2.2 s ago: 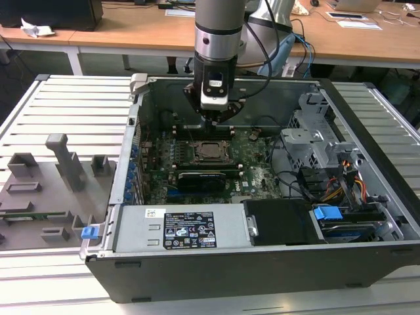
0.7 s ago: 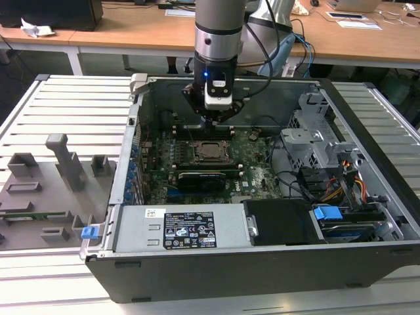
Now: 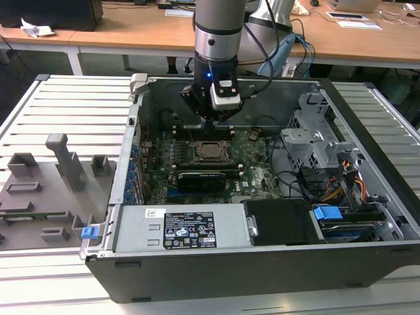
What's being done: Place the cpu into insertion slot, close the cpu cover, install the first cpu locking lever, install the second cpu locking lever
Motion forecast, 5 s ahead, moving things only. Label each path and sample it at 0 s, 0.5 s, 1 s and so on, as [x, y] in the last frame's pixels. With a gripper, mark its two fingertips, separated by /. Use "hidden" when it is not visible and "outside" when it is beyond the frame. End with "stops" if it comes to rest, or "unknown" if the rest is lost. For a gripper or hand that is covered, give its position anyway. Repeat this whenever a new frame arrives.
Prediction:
gripper: [210, 132]/[210, 132] [210, 132]/[210, 132] [210, 132]/[210, 132] [210, 132]/[209, 132] [210, 132]/[209, 132] [210, 132]/[209, 132] [210, 132]/[209, 132] [209, 132]/[209, 132] [209, 132]/[209, 132] [209, 132]/[209, 132] [195, 133]/[194, 133]

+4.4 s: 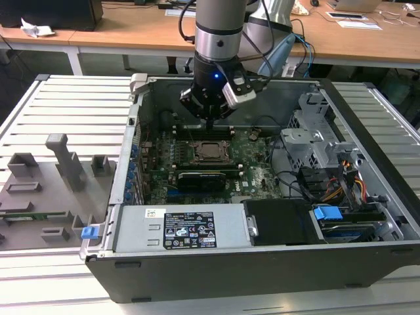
gripper: [209, 132]/[209, 132] [201, 132]/[201, 132] [189, 132]/[188, 132] [185, 132]/[184, 132] [181, 131]/[181, 131] [181, 129]/[181, 129] [181, 127]/[180, 127] [184, 127]/[184, 127] [188, 127]/[188, 127] stops

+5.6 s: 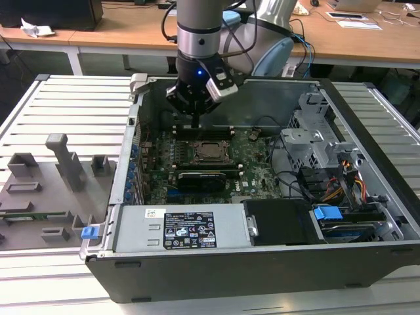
metal cpu locking lever: [198, 133] [201, 133] [205, 134] stops
gripper: [197, 127]/[197, 127] [201, 128]/[201, 128] [202, 128]/[202, 128] [202, 129]/[202, 129] [202, 129]/[202, 129] [202, 130]/[202, 130] [202, 130]/[202, 130] [203, 130]/[203, 130] [204, 130]/[204, 130] [205, 132]/[205, 132] [207, 133]/[206, 133]

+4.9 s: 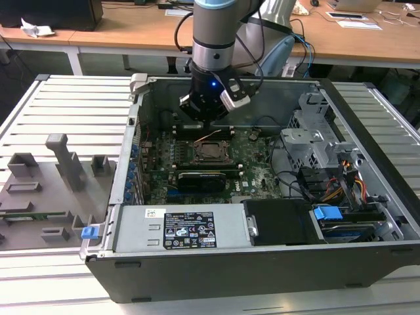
gripper: [206, 133]/[206, 133] [208, 133]/[208, 133] [209, 132]/[209, 132] [210, 133]/[210, 133] [213, 133]/[212, 133] [215, 134]/[215, 134] [216, 136]/[216, 136] [216, 138]/[216, 138] stops

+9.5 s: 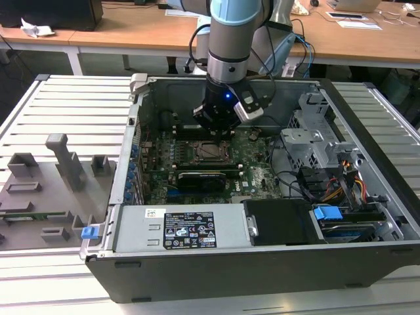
gripper: [218, 142]/[218, 142] [218, 141]/[218, 141] [218, 141]/[218, 141] [219, 144]/[218, 144] [219, 142]/[219, 142] [219, 140]/[219, 140] [219, 141]/[219, 141] [220, 144]/[220, 144] [220, 146]/[220, 146] [221, 149]/[220, 149] [221, 151]/[221, 151]

